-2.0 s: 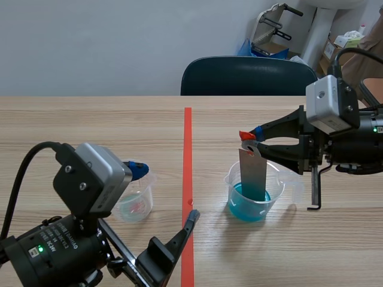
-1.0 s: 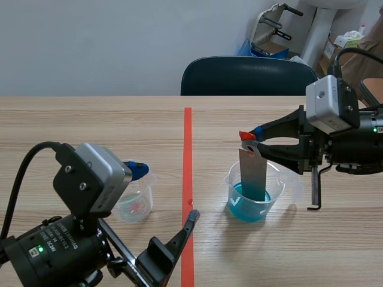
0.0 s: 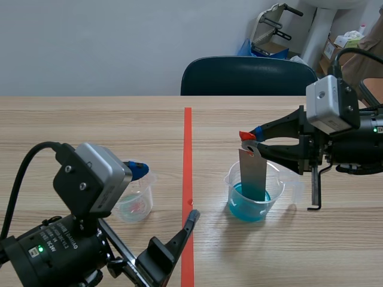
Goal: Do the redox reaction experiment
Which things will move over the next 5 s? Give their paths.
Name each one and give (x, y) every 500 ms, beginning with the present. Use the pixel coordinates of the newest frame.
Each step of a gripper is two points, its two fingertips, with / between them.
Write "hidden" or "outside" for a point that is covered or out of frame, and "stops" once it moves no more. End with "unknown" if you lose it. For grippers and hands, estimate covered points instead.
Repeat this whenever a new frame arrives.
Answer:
metal strip with red tape tab: (253, 172) (253, 172) (253, 172) (253, 172) (253, 171) (257, 167) (266, 152) (271, 134) (271, 116) (272, 109) (272, 109)
robot's right gripper: (247, 141)/(247, 139) (247, 141)/(247, 139) (247, 141)/(247, 139) (247, 141)/(247, 139) (247, 141)/(247, 139) (251, 136)/(251, 135) (279, 110)/(279, 109) (294, 67)/(294, 65) (295, 60)/(295, 58) (297, 52)/(297, 50) (297, 51)/(297, 49)

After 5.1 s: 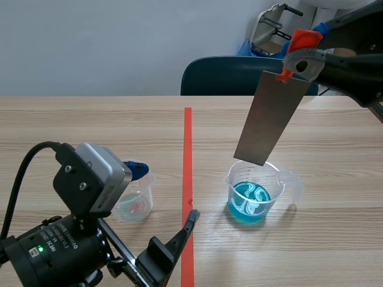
robot's left gripper: (146, 174)/(189, 209) (146, 174)/(189, 209) (146, 174)/(189, 209) (146, 174)/(189, 209) (146, 174)/(189, 209) (146, 174)/(189, 209) (146, 174)/(189, 209) (146, 174)/(189, 209) (171, 170)/(171, 170) (192, 159)/(192, 159) (207, 166)/(207, 166)

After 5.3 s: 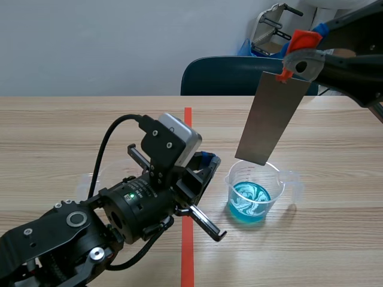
robot's left gripper: (213, 160)/(213, 160) (214, 157)/(214, 157) (190, 180)/(190, 180) (145, 204)/(145, 204) (89, 215)/(89, 215) (30, 215)/(31, 216) outside/(44, 223) outside/(52, 226) stops

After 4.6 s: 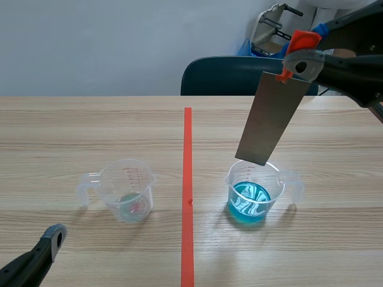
metal strip with red tape tab: (273, 110) (273, 110) (273, 110) (273, 110) (273, 110) (266, 108) (229, 93) (159, 83) (112, 87) (117, 92) (111, 93)
robot's right gripper: (296, 52)/(296, 50) (296, 52)/(296, 50) (296, 52)/(296, 50) (296, 52)/(296, 50) (296, 52)/(296, 50) (288, 57)/(288, 55) (237, 35)/(237, 33) (146, 22)/(146, 20) (90, 24)/(90, 22) (91, 27)/(91, 26) (85, 26)/(85, 25)

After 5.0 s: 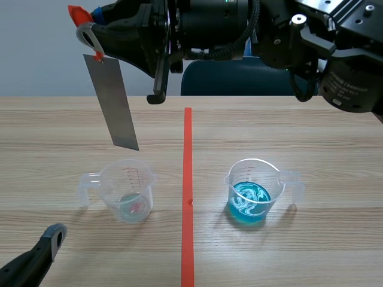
metal strip with red tape tab: (111, 93) (104, 95) (106, 108) (105, 110) (106, 109) (106, 109) (106, 109) (106, 109) (104, 110) (96, 114) (104, 144)
robot's right gripper: (85, 26)/(85, 25) (78, 22)/(79, 21) (77, 40)/(78, 39) (77, 40)/(77, 39) (77, 40)/(77, 39) (77, 40)/(77, 39) (77, 40)/(77, 39) (77, 40)/(77, 39) (77, 40)/(77, 39) (68, 43)/(68, 42) (81, 94)/(82, 93)

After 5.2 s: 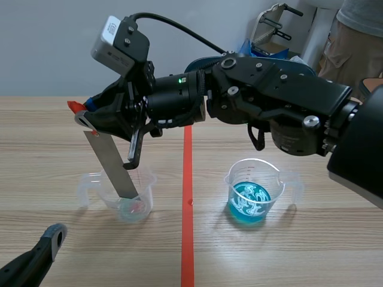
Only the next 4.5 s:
metal strip with red tape tab: (109, 158) (108, 173) (106, 187) (105, 199) stops
robot's right gripper: (81, 112)/(81, 111) (85, 138)/(85, 137) (84, 165)/(84, 149) (85, 193)/(84, 129) stops

